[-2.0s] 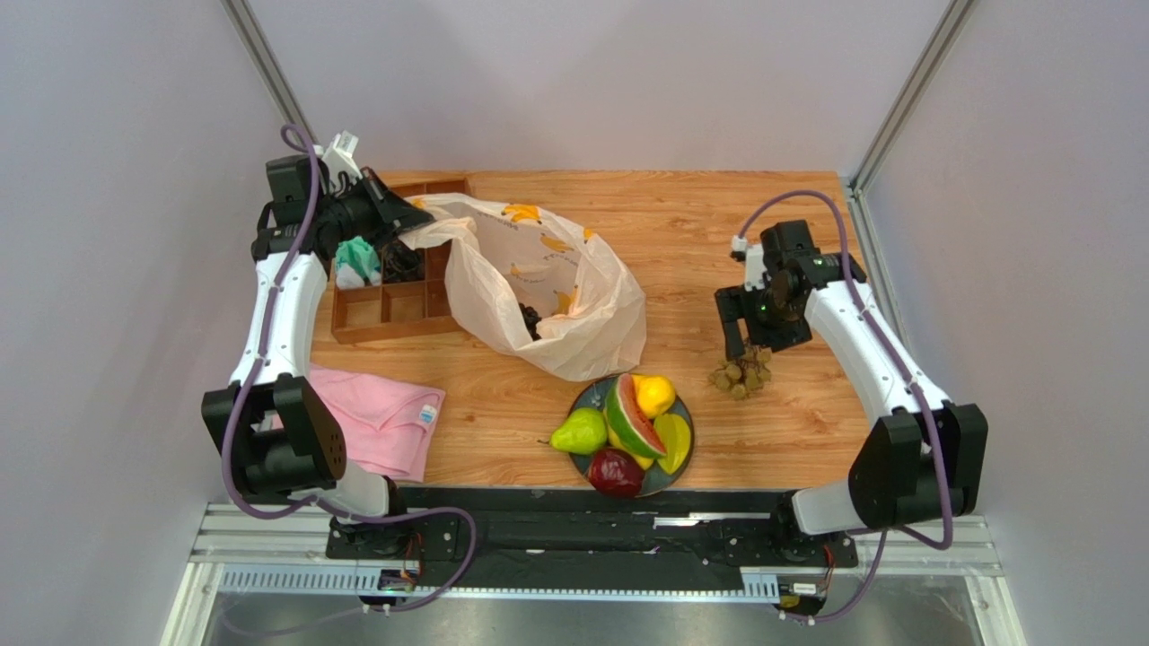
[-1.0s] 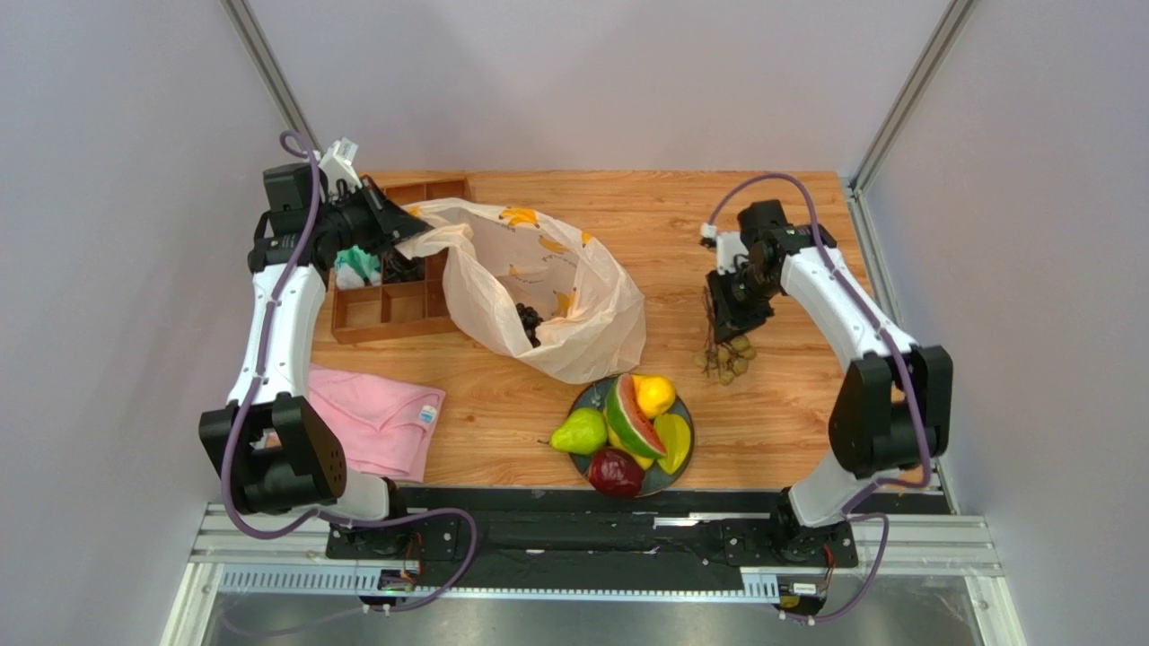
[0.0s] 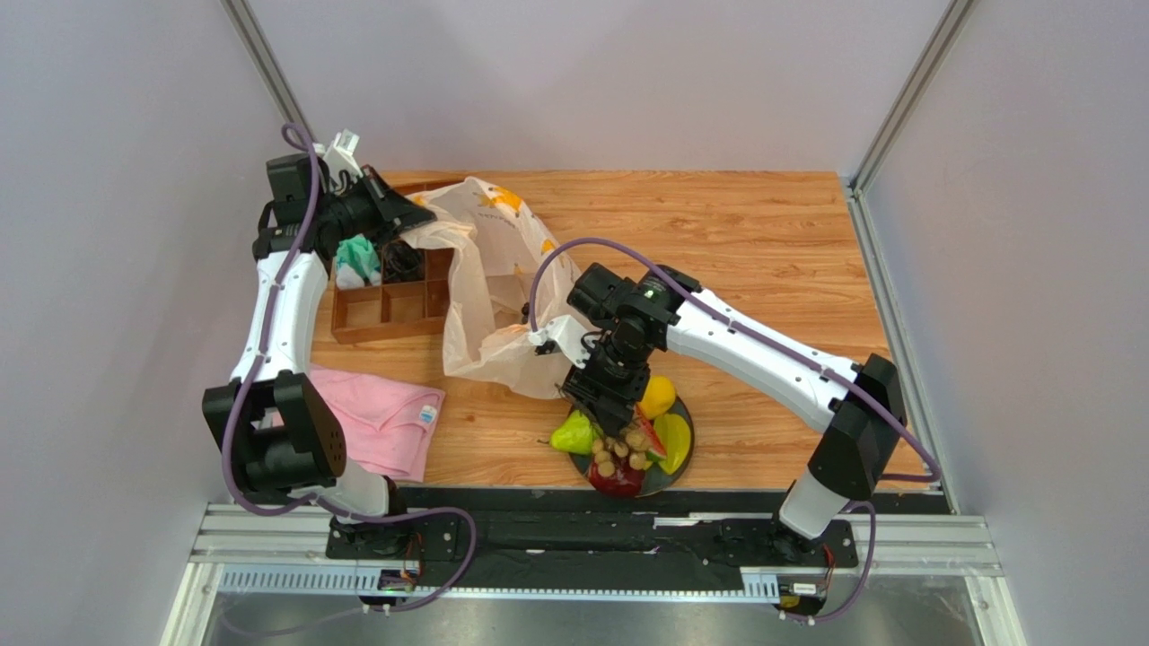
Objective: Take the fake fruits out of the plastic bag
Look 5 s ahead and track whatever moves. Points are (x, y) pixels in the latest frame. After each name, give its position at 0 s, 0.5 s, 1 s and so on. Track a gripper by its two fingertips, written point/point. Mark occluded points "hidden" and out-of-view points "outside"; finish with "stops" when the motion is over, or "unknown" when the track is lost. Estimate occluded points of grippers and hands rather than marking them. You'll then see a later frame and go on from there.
translucent plastic bag: (508, 293) (508, 293) (519, 293) (529, 280) (528, 233) (564, 330) (565, 319) (571, 318) (573, 313) (569, 309) (551, 315)
robot's left gripper: (435, 214)/(435, 214) (435, 212)/(435, 212) (438, 199)/(438, 199) (459, 176)/(459, 176) (450, 195)/(450, 195) (485, 292)/(485, 292) (484, 253)/(484, 253) (486, 254)/(486, 254) (489, 256)/(489, 256) (491, 260)/(491, 260) (493, 289)/(493, 289)
robot's right gripper: (610, 433)/(618, 411) (605, 430)/(623, 387) (575, 312)/(608, 254) (563, 244)/(563, 244) (594, 236)/(601, 229) (553, 299)/(584, 253) (539, 352)/(540, 341) (571, 321)/(572, 308) (590, 323)/(592, 305) (583, 320)/(591, 289) (577, 329)/(584, 296)

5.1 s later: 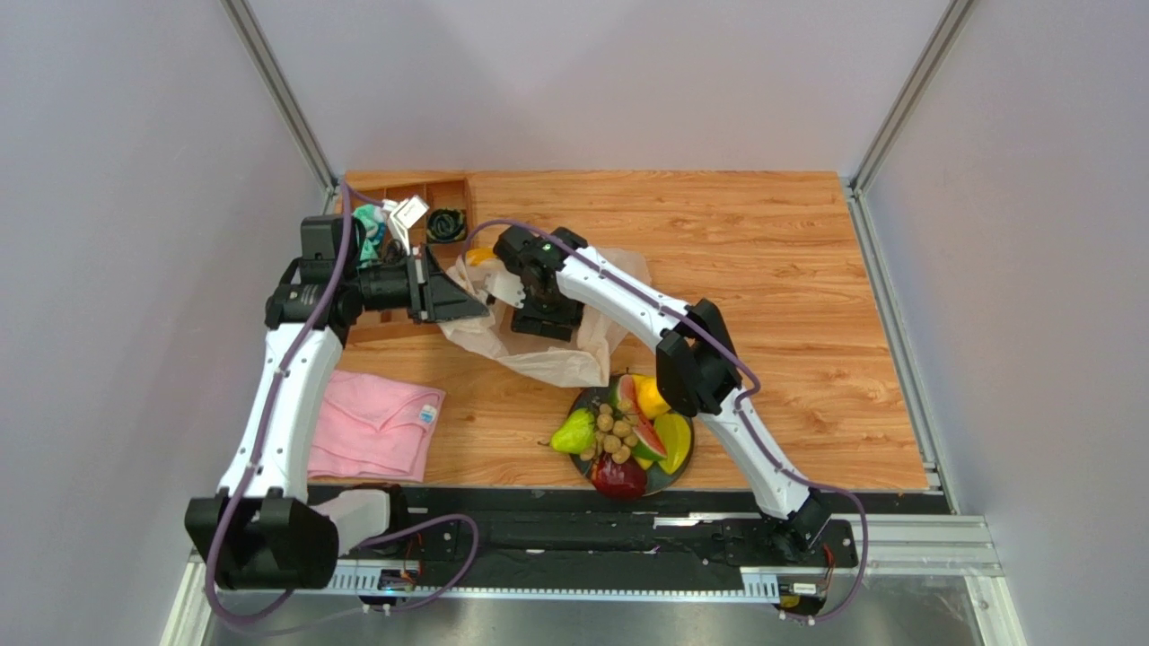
translucent plastic bag: (546, 318) (538, 319) (557, 317) (585, 307) (545, 240) (534, 223) stops
dark grape bunch: hidden hidden (537, 313) (524, 266) (537, 195) (624, 247) (651, 324) (648, 357) (645, 381) (645, 393) (647, 399)
robot's left gripper: (489, 309)/(489, 309) (485, 332)/(485, 332) (476, 313)/(476, 313) (479, 266)/(479, 266) (469, 143)/(469, 143) (463, 175)/(484, 165) (433, 186)/(472, 184) (430, 212)/(470, 213) (427, 218)/(466, 220) stops
robot's right gripper: (570, 335)/(577, 302) (562, 331)/(563, 325) (555, 306)/(555, 306) (537, 274)/(538, 274) (535, 175)/(535, 175) (628, 233)/(629, 233) (658, 327)/(658, 327) (651, 356)/(652, 356) (650, 390)/(650, 390) (647, 411)/(647, 411) (647, 419)/(666, 409)

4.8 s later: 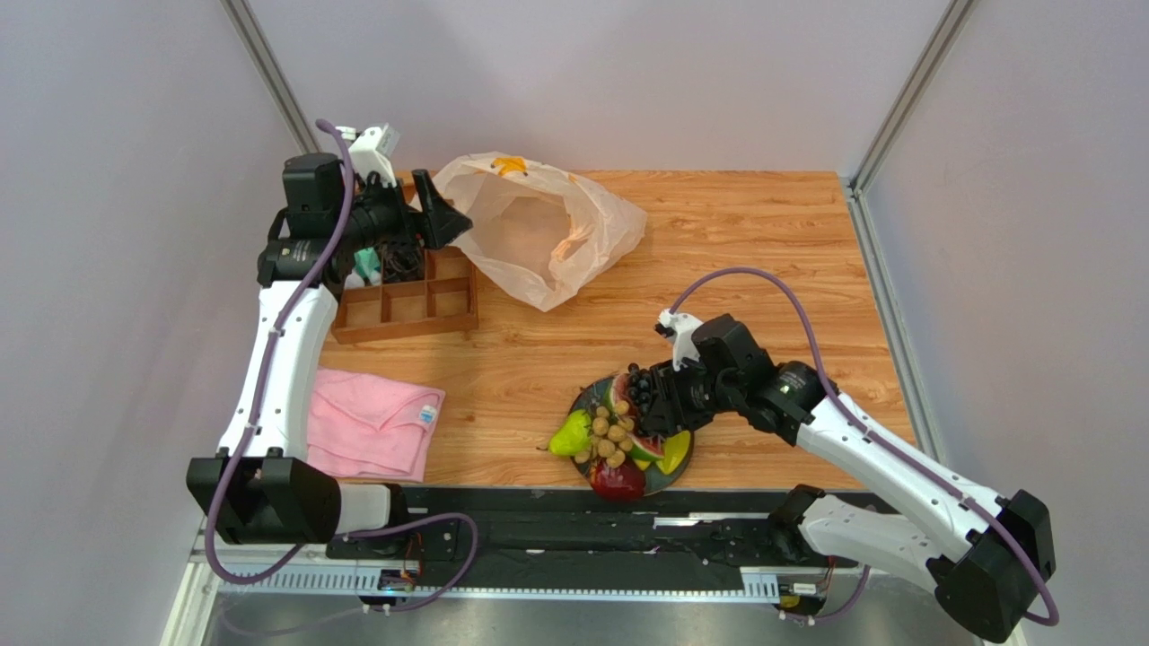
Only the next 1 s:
robot's left gripper: (432, 219)/(470, 220) (432, 221)/(471, 222) (403, 249)/(450, 258)
robot's right gripper: (643, 426)/(658, 419) (655, 387)/(690, 375) (694, 301)/(750, 297)

